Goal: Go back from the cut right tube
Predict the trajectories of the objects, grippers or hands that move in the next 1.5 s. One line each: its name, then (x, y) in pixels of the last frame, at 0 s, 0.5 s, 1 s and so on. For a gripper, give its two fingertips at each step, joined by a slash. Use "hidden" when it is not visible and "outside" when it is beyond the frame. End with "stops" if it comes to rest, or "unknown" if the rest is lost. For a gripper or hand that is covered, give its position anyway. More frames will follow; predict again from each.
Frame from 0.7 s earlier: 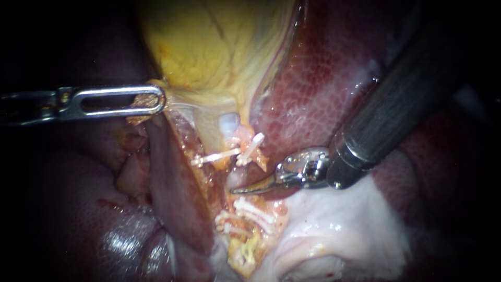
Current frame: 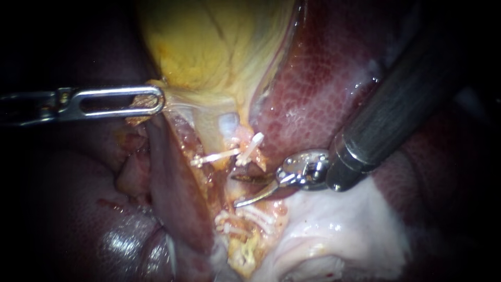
yellow gallbladder with clipped tubes: (218, 61) (218, 61) (225, 65) (232, 69)
left gripper: (164, 98)/(162, 101) (164, 98)/(162, 101) (190, 111)/(188, 114) (217, 124)/(214, 128)
right gripper: (232, 175)/(234, 206) (264, 189)/(268, 219) (280, 168)/(284, 203) (297, 146)/(300, 186)

